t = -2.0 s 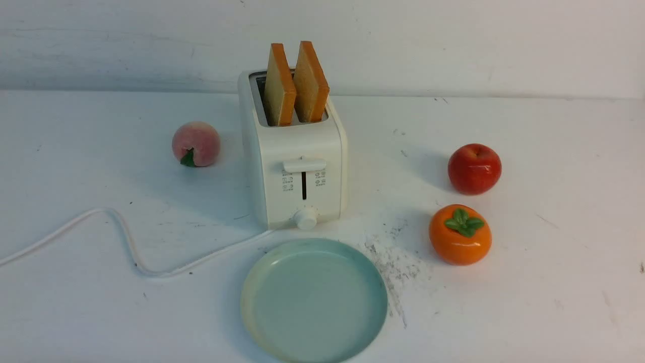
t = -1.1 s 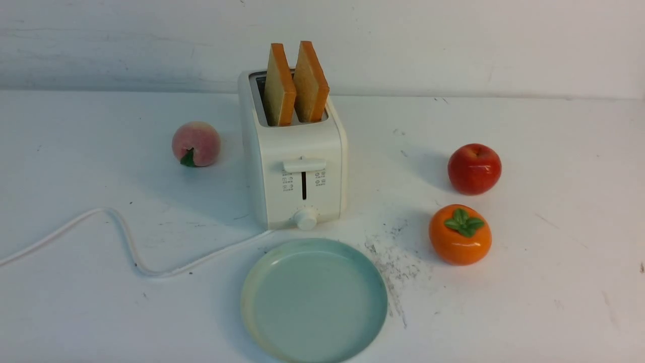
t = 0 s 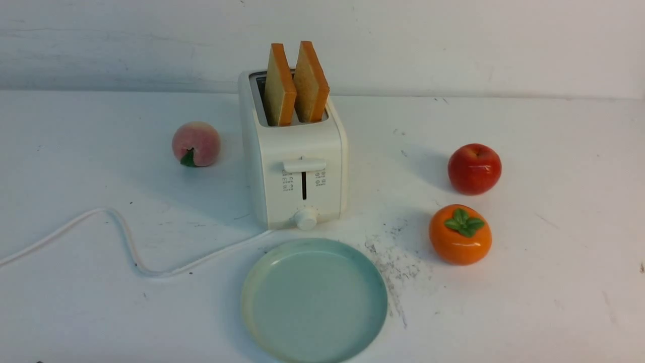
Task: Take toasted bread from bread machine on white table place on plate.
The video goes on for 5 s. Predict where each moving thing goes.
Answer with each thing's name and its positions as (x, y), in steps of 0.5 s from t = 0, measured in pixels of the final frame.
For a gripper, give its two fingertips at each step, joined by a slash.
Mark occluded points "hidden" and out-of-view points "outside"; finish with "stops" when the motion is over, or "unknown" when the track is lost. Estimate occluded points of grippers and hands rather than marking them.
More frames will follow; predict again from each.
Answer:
toasted bread slice: (311, 87) (311, 87) (311, 87) (311, 87) (311, 87) (310, 86) (309, 86) (327, 81) (427, 60) (470, 112) (314, 274)
robot's left gripper: outside outside/(52, 360) outside/(48, 357) outside/(54, 362) outside outside outside outside outside outside outside
robot's right gripper: outside outside (613, 285)/(615, 285) (412, 157)/(413, 156) (325, 76)/(327, 76) (309, 69)/(334, 61) (308, 90)/(335, 80) (316, 82)/(324, 79) outside (481, 133)/(492, 129) (338, 250)/(345, 248)

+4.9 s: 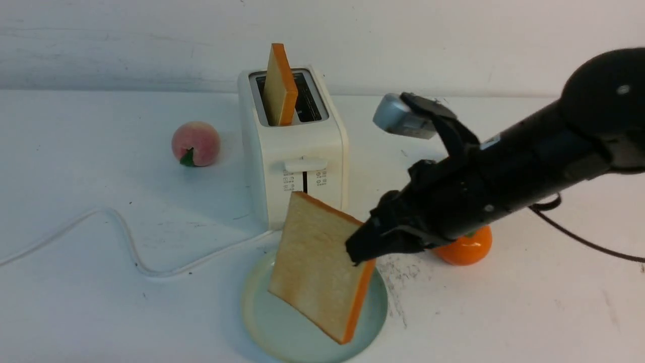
toasted bread slice: (321, 267) (295, 293) (306, 298) (311, 304) stops
toasted bread slice: (280, 89) (280, 89) (280, 89) (280, 89) (280, 89) (280, 89) (280, 89) (280, 89) (281, 89) (276, 39) (290, 109)
robot's left gripper: outside outside outside outside (120, 264)/(120, 264) (236, 104)/(236, 104) (273, 84)/(294, 82) (268, 80)/(302, 79) (282, 94)/(306, 95) (285, 64)/(293, 64) outside
robot's right gripper: (352, 249)/(360, 247) (317, 278)/(326, 278) (332, 280)/(365, 267) (480, 178)/(502, 163) outside outside outside outside outside outside outside

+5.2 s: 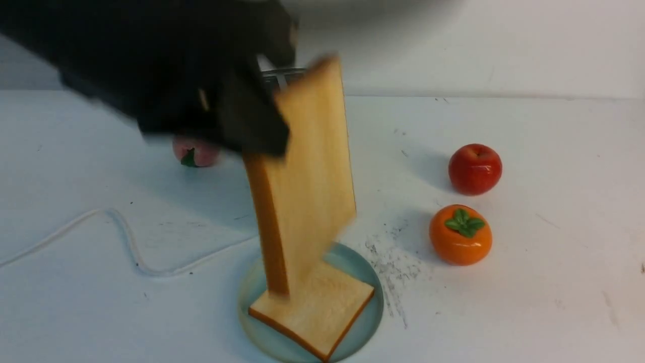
toasted bread slice: (311, 304) (315, 304) (319, 304) (329, 302) stops
toasted bread slice: (301, 177) (327, 228) (353, 278) (354, 281) (340, 283) (330, 289) (320, 295) stops
light green round plate: (310, 300) (314, 300) (317, 300) (328, 300) stops
robot's left gripper: (267, 158)/(278, 157) (319, 261)/(328, 261) (333, 273)/(341, 272) (329, 276)/(338, 275) (296, 290)/(334, 293) (240, 287)/(284, 292) (222, 301)/(233, 303) (233, 298)/(233, 298) (233, 298)/(233, 298) (230, 302)/(230, 302) (237, 296)/(237, 296)

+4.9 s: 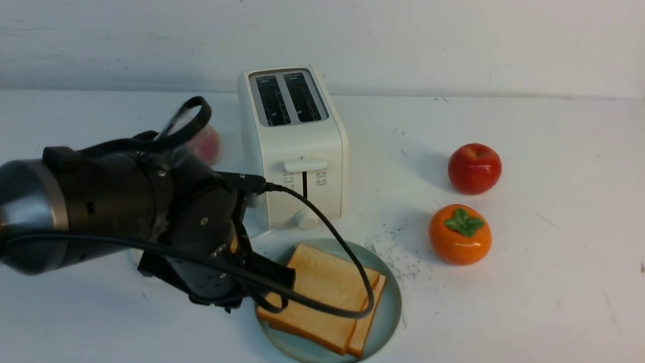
robot's left gripper: (234, 299)/(234, 299) (240, 290)/(240, 290) (120, 193)/(120, 193) outside outside outside outside outside outside stops

